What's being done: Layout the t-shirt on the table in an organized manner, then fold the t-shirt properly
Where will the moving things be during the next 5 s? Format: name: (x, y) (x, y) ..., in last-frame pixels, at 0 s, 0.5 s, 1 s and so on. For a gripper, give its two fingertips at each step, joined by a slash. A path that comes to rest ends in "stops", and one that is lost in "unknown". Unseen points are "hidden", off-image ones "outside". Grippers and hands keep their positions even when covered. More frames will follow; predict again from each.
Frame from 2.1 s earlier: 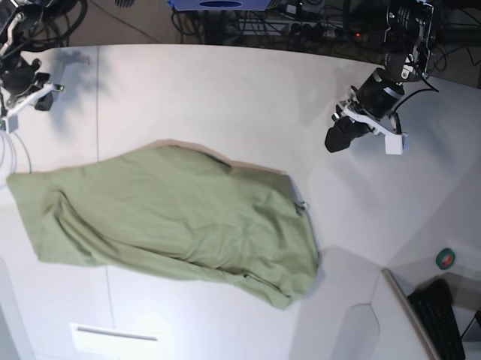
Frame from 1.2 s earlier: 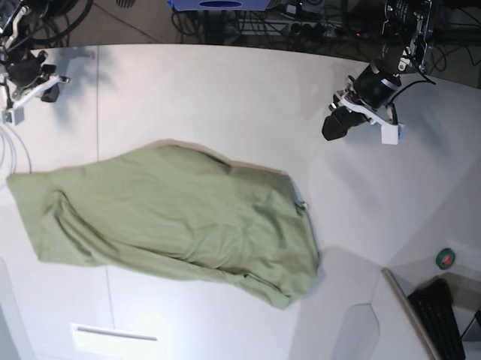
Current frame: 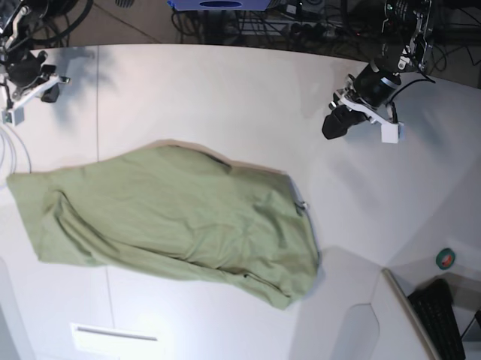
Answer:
robot's left gripper: (328, 137)/(328, 137) (323, 142)/(323, 142) (310, 145)/(310, 145) (311, 147)/(310, 147) (310, 148)/(310, 148) (310, 153)/(310, 153) (310, 157)/(310, 157) (310, 157)/(310, 157) (311, 158)/(311, 158) (316, 158)/(316, 158) (311, 160)/(310, 160)
robot's right gripper: (51, 104)/(51, 103) (44, 120)/(43, 120) (44, 119)/(44, 119) (54, 125)/(53, 125) (63, 138)/(63, 138) (62, 148)/(62, 148) (69, 145)/(69, 145) (69, 148)/(69, 148) (69, 151)/(69, 151) (69, 153)/(69, 153) (70, 155)/(66, 155)

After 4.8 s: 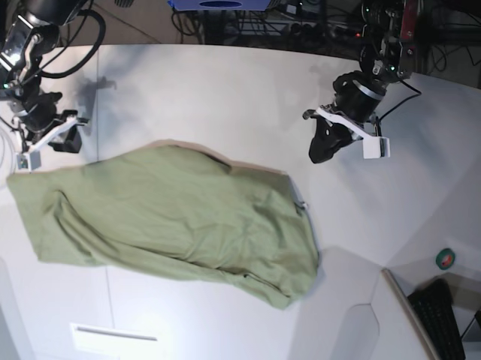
robot's left gripper: (315, 160)/(315, 160) (312, 161)/(312, 161) (322, 157)/(296, 159) (309, 165)/(281, 175) (266, 185)/(247, 190) (275, 211)/(274, 211) (237, 236)/(237, 236) (237, 261)/(228, 264) (276, 239)/(237, 252) (285, 196)/(253, 208) (261, 211)/(228, 221)
robot's right gripper: (74, 155)/(64, 153) (68, 156)/(68, 156) (68, 155)/(67, 155) (68, 152)/(67, 152) (63, 154)/(63, 154) (63, 154)/(62, 154) (62, 152)/(61, 152) (63, 149)/(63, 148) (63, 145)/(63, 145) (64, 151)/(64, 151) (64, 150)/(64, 150)

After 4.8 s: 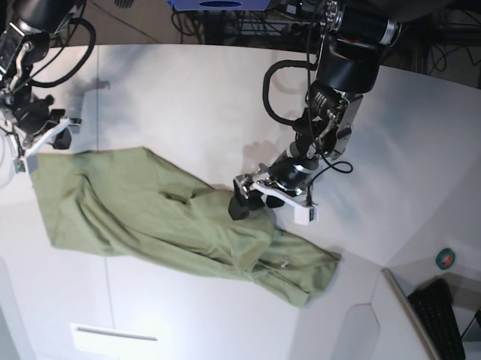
green t-shirt: (171, 222) (171, 222) (170, 223) (170, 222) (171, 221) (176, 219) (184, 215) (194, 209) (204, 204) (209, 201) (209, 201)
robot's left gripper: (269, 206)/(237, 216) (259, 214)/(227, 224) (243, 220)/(227, 225) (254, 205)/(253, 205) (271, 194)/(247, 200) (245, 215)/(237, 218) (267, 190)/(266, 190) (318, 160)/(318, 160) (325, 159)/(316, 160) (404, 151)/(379, 165) (396, 130)/(371, 138)
robot's right gripper: (64, 150)/(63, 150) (64, 150)/(63, 150) (64, 151)/(63, 150) (63, 156)/(62, 156) (63, 155)/(62, 155) (64, 155)/(63, 155) (66, 171)/(65, 171) (63, 174)/(63, 173) (59, 151)/(58, 151) (42, 140)/(33, 134) (59, 141)/(52, 124)

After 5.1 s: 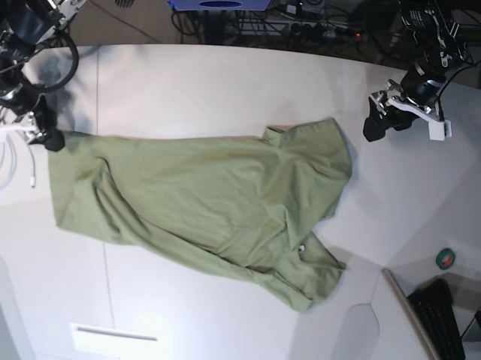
green t-shirt: (209, 201) (209, 201) (209, 201) (209, 201) (209, 201) (210, 201) (210, 200) (212, 187) (214, 174) (215, 167) (216, 163)
robot's left gripper: (396, 130)/(371, 138) (395, 129)/(370, 137) (368, 160)/(344, 171) (346, 176)/(324, 188) (343, 179)/(324, 191) (337, 176)/(328, 181) (337, 176)/(336, 177) (348, 177)/(347, 177) (355, 157)/(354, 157) (357, 140)/(356, 141) (357, 138)/(356, 139)
robot's right gripper: (55, 147)/(50, 128) (53, 160)/(51, 139) (71, 143)/(70, 139) (74, 140)/(74, 139) (74, 140)/(74, 139) (74, 140)/(74, 139) (74, 139)/(74, 139) (65, 130)/(65, 130) (42, 111)/(41, 110) (39, 103)/(39, 103) (39, 103)/(39, 102)

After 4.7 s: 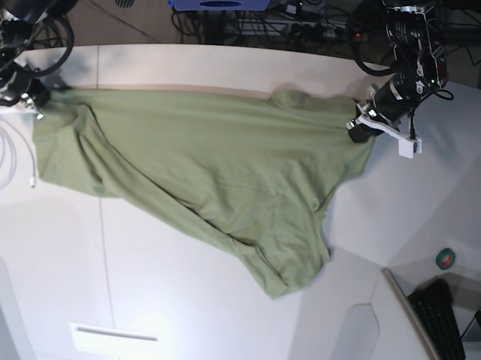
green t-shirt: (215, 164) (217, 162) (219, 159) (220, 157) (218, 152) (214, 160) (209, 172) (207, 176) (208, 170) (209, 165) (211, 160)
robot's left gripper: (357, 138)/(356, 139) (358, 137)/(357, 138) (362, 123)/(361, 124) (364, 124)/(363, 124) (364, 123)/(363, 124) (365, 124)/(364, 124) (349, 156)/(348, 156) (348, 148)/(347, 149) (348, 144)/(347, 145) (351, 116)/(349, 117) (371, 111)/(340, 126)
robot's right gripper: (39, 103)/(39, 103) (38, 100)/(38, 100) (44, 104)/(44, 103) (44, 102)/(44, 102) (43, 96)/(43, 96) (43, 97)/(42, 96) (30, 136)/(30, 136) (34, 129)/(34, 128) (35, 120)/(35, 119) (46, 106)/(45, 105) (41, 113)/(29, 99)

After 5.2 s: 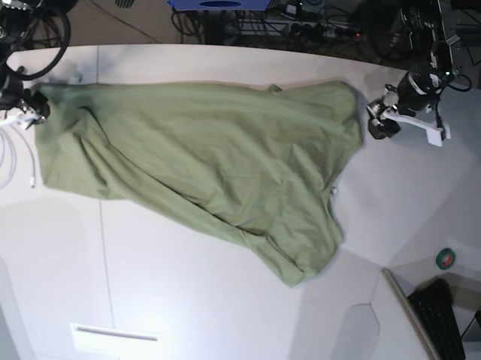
green t-shirt: (211, 158) (211, 158) (211, 158) (235, 164) (238, 168) (231, 170) (231, 170) (233, 169) (233, 169) (233, 167) (203, 158)
robot's left gripper: (399, 117)/(374, 134) (338, 186)/(337, 186) (305, 179)/(305, 179) (327, 145)/(327, 145) (286, 130)/(286, 130) (379, 169)/(378, 169) (440, 161)/(440, 161) (444, 160)/(444, 160) stops
robot's right gripper: (40, 122)/(27, 108) (41, 119)/(40, 119) (61, 116)/(61, 116) (77, 164)/(76, 164) (116, 229)/(116, 229) (149, 186)/(148, 186) (221, 121)/(220, 121) (216, 87)/(215, 87) (118, 119)/(117, 119) (235, 118)/(234, 118) (180, 106)/(179, 106)

